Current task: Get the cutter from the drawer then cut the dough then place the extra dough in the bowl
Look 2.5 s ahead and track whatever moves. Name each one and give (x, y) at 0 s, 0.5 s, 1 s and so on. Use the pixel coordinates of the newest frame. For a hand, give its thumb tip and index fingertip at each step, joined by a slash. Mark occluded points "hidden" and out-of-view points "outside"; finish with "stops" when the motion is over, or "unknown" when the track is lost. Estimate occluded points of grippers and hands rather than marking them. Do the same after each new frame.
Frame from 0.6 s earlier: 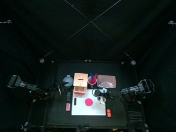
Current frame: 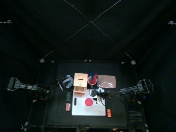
hand on the left: outside outside (59, 131)/(61, 129) (61, 129)/(65, 123) (62, 130)/(66, 125) (62, 130)/(67, 125)
robot's left gripper: (67, 80) (71, 73) (78, 72) (82, 69) (81, 71) (81, 72)
robot's right gripper: (95, 97) (87, 100) (82, 101) (80, 101) (80, 100) (80, 96)

